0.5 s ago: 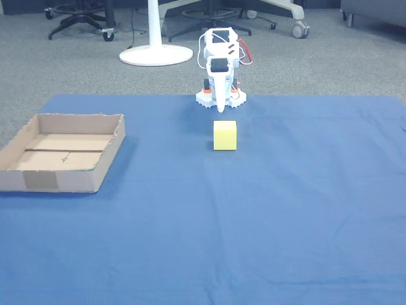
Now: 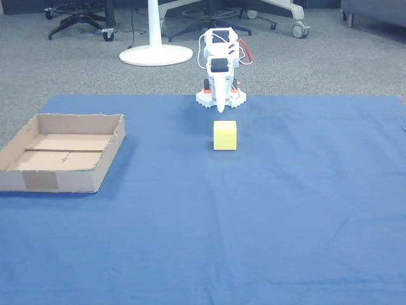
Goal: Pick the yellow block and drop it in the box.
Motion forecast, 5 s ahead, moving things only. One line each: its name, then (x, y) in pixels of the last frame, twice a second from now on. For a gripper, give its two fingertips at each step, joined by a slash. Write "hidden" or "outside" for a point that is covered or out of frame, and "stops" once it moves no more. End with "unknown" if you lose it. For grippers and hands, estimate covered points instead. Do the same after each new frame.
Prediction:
yellow block: (225, 135) (225, 136) (225, 136) (221, 134) (131, 80) (43, 125) (36, 147) stops
white robot gripper: (221, 112)/(221, 109) (220, 122)/(221, 119) (220, 131)/(221, 128) (227, 138)/(225, 132) (132, 80)/(141, 82) (48, 123)/(63, 131) (80, 119)/(94, 127) (138, 117)/(146, 120) (196, 114)/(199, 113) (219, 112)/(219, 110) (219, 112)/(219, 110)

